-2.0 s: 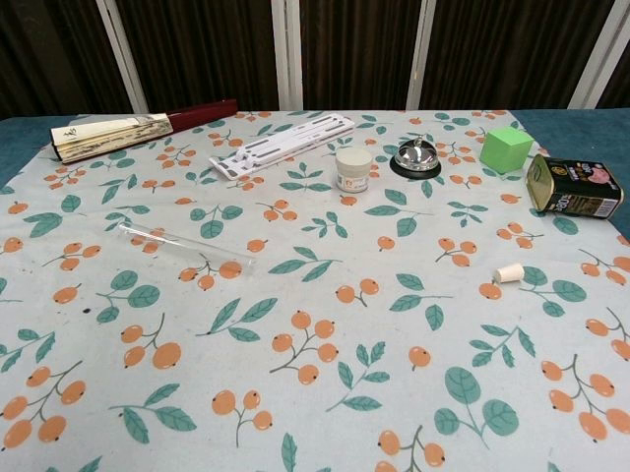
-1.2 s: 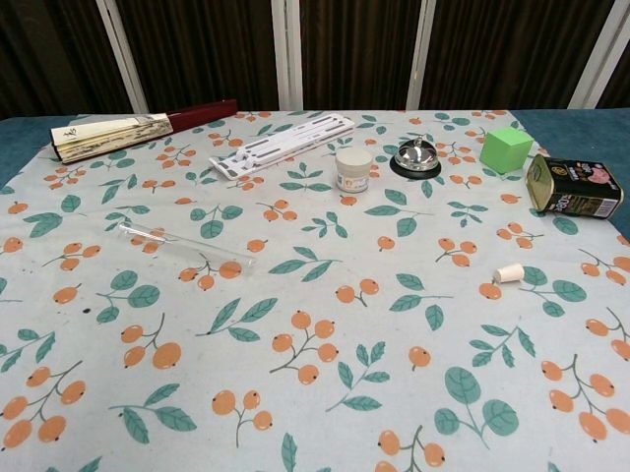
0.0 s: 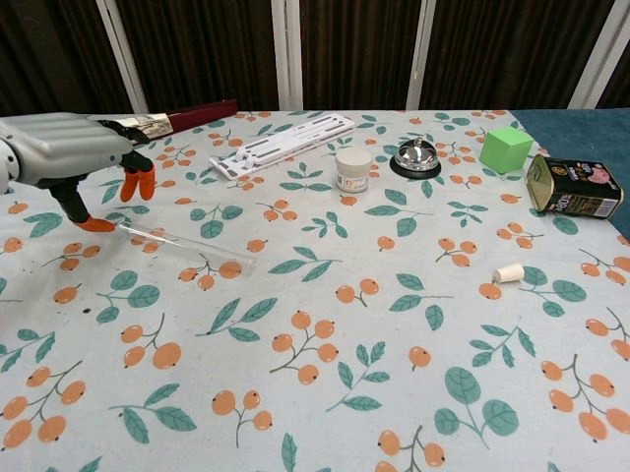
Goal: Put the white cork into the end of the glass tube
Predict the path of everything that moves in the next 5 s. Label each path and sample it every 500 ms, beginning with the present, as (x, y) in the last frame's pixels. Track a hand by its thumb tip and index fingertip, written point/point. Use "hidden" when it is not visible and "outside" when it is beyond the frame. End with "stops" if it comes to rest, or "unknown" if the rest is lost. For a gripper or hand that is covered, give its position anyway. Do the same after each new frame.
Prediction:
clear glass tube: (187, 244) (187, 244) (188, 243) (193, 233) (195, 190) (190, 128) (187, 92) (177, 96) (174, 92) stops
left robot hand: (113, 227)/(147, 198) (137, 240)/(156, 223) (143, 243)/(158, 229) (151, 242)/(160, 227) (156, 206)/(163, 189) (151, 159)/(154, 138) (144, 127)/(147, 105) (134, 130)/(137, 108) (131, 125)/(135, 104) stops
right robot hand: outside outside outside outside outside outside (575, 243)/(554, 204) (538, 286)/(521, 256) (522, 284)/(509, 256) (512, 280)/(505, 257) (514, 282)/(509, 262)

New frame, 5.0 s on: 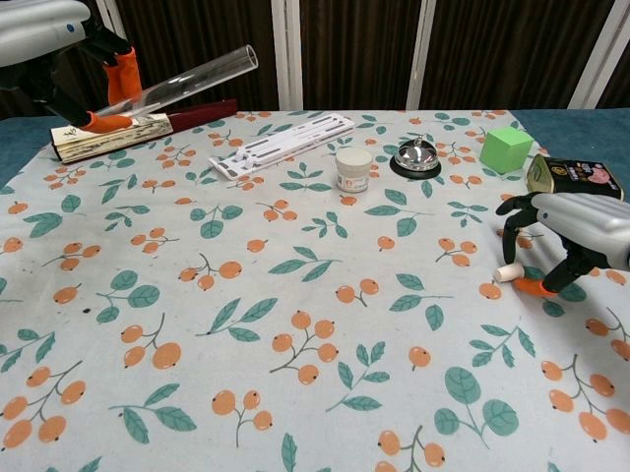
clear glass tube: (173, 88) (173, 86) (183, 89) (214, 99) (268, 105) (308, 87) (321, 67) (327, 74) (329, 77) (321, 83) (321, 85)
white cork: (509, 272) (508, 271) (510, 253) (510, 169) (495, 56) (470, 10) (456, 7) (448, 6) (435, 10) (413, 15) (418, 13)
left robot hand: (131, 122)/(134, 100) (131, 119)/(134, 98) (140, 122)/(143, 101) (172, 132)/(174, 111) (223, 140)/(225, 120) (265, 126)/(265, 107) (283, 111)/(281, 91) (289, 119)/(286, 100) (292, 123)/(288, 104) (286, 127)/(283, 109) (285, 129)/(282, 110)
right robot hand: (514, 282)/(509, 262) (511, 280)/(506, 261) (511, 264)/(511, 243) (510, 181)/(512, 157) (495, 71)/(496, 42) (470, 25)/(469, 0) (457, 21)/(455, 0) (449, 21)/(446, 0) (437, 25)/(432, 0) (416, 29)/(411, 0) (420, 27)/(414, 0)

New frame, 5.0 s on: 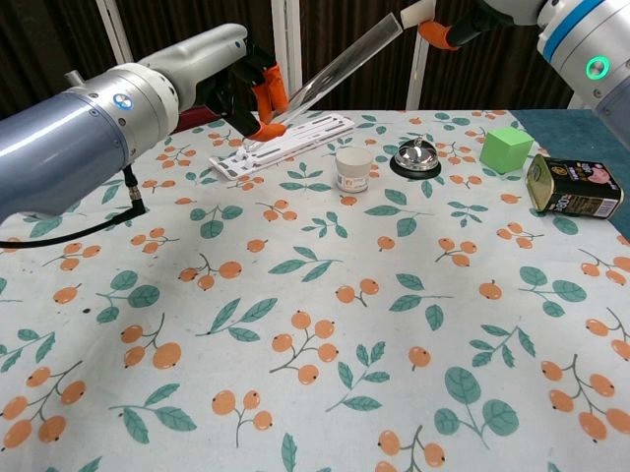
white cork: (418, 13) (422, 15) (424, 12) (420, 11) (415, 15) (414, 15) (410, 19) (409, 19) (408, 20) (411, 20) (414, 18)
robot's left hand: (268, 105) (268, 104) (261, 102) (260, 101) (262, 102) (264, 103) (265, 103) (267, 105) (271, 102) (277, 100) (279, 97)

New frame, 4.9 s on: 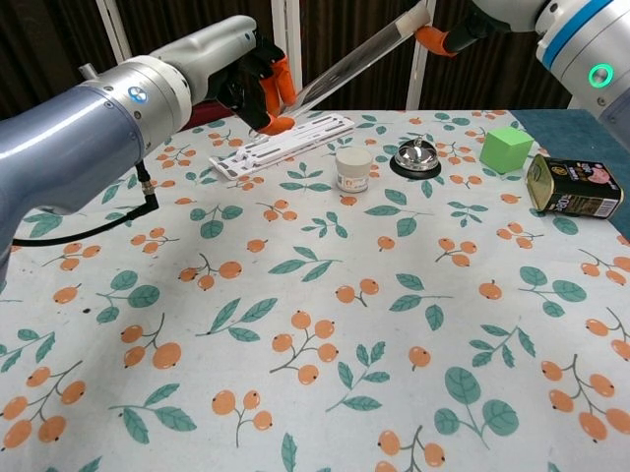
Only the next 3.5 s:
clear glass tube: (330, 80) (332, 75) (310, 82) (278, 134) (264, 195) (259, 230) (256, 240) (256, 240)
white cork: (413, 20) (416, 11) (392, 20) (354, 95) (340, 174) (337, 221) (336, 236) (336, 236)
left robot hand: (293, 122)/(290, 103) (297, 118)/(293, 100) (276, 123)/(272, 104) (238, 168)/(238, 149) (223, 221)/(226, 203) (218, 243)/(229, 212) (163, 225)/(187, 148) (113, 205)/(143, 90)
right robot hand: (416, 32)/(412, 2) (423, 42)/(422, 1) (459, 50)/(457, 0) (500, 53)/(498, 0) (522, 52)/(521, 0) (531, 60)/(535, 0) (568, 91)/(578, 0) (601, 116)/(615, 0)

